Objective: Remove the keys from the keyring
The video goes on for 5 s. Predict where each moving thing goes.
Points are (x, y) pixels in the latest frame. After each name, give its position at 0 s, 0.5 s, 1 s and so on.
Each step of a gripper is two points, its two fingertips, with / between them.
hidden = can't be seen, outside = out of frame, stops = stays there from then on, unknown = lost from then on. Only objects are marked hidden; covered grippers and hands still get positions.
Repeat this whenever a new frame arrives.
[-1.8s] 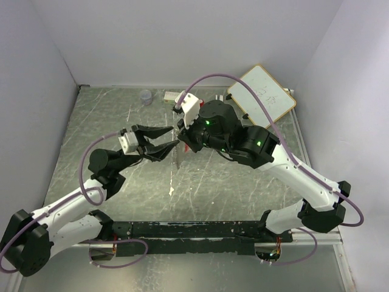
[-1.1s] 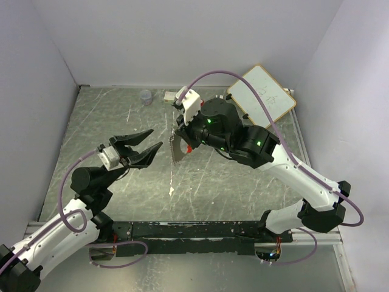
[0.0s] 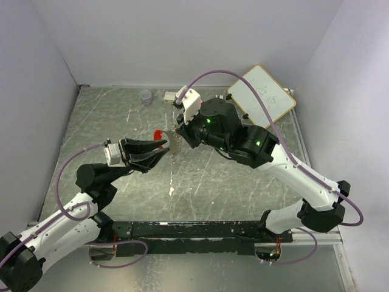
metal keyring holder with red handle: (170, 141) (175, 147) (174, 144) (174, 143) (178, 148) (181, 156) (171, 156) (174, 161) stops
robot's left gripper: (166, 140)/(168, 147) (162, 131)/(167, 139) (164, 123)/(170, 131) (163, 122)/(169, 130) (162, 123)/(167, 130) (159, 128)/(164, 135) (160, 133)/(166, 141) (161, 136)/(167, 143) (162, 136)/(169, 144) (161, 135)/(167, 143) (159, 134)/(166, 142)
robot's right gripper: (177, 129)/(178, 128) (177, 129)/(178, 128) (177, 129)/(178, 128) (177, 129)/(178, 128) (178, 130)/(179, 129) (179, 137)/(180, 136) (177, 141)/(177, 140) (173, 143)/(173, 141) stops

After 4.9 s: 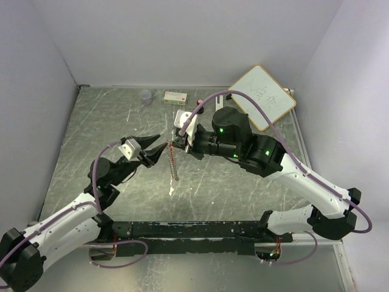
robot's left gripper: (160, 135)/(167, 142) (154, 127)/(163, 135) (153, 119)/(162, 129) (154, 126)/(161, 138) (164, 135)/(165, 146) (165, 135)/(165, 146) (168, 138)/(168, 149) (172, 142)/(171, 153) (173, 146)/(172, 150) (174, 145)/(173, 148) (175, 143)/(175, 143)
robot's right gripper: (173, 143)/(173, 142) (172, 145)/(172, 143) (172, 146)/(173, 145) (179, 148)/(179, 147) (179, 149)/(179, 148) (177, 150)/(178, 149) (173, 150)/(174, 149) (171, 149)/(171, 147) (171, 147)/(171, 146) (171, 144)/(172, 143) (173, 140)/(173, 139)

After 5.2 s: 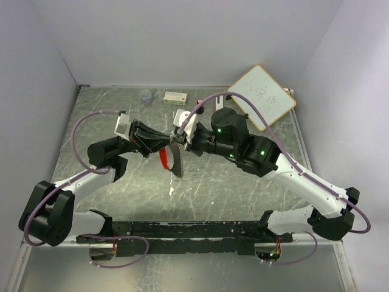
metal keyring holder with red handle: (173, 159) (175, 149) (170, 143) (166, 143) (160, 146) (155, 149) stops
small green key: (174, 138) hidden hidden hidden hidden hidden hidden (201, 141) stops
robot's left gripper: (176, 140)/(176, 140) (173, 133)/(173, 133) (169, 128)/(169, 128) (166, 125)/(166, 125) (166, 124)/(166, 124) (162, 130)/(162, 130) (152, 135)/(152, 135) (148, 137)/(151, 138) (138, 134)/(154, 139) (132, 137)/(149, 141) (131, 137)/(149, 141)
robot's right gripper: (174, 139)/(174, 138) (171, 141)/(171, 140) (169, 140)/(170, 139) (172, 143)/(173, 142) (178, 134)/(179, 133) (212, 116)/(213, 116) (204, 138)/(204, 138) (195, 140)/(202, 137) (202, 122)/(214, 119) (224, 128)/(247, 128) (252, 128)/(275, 137)

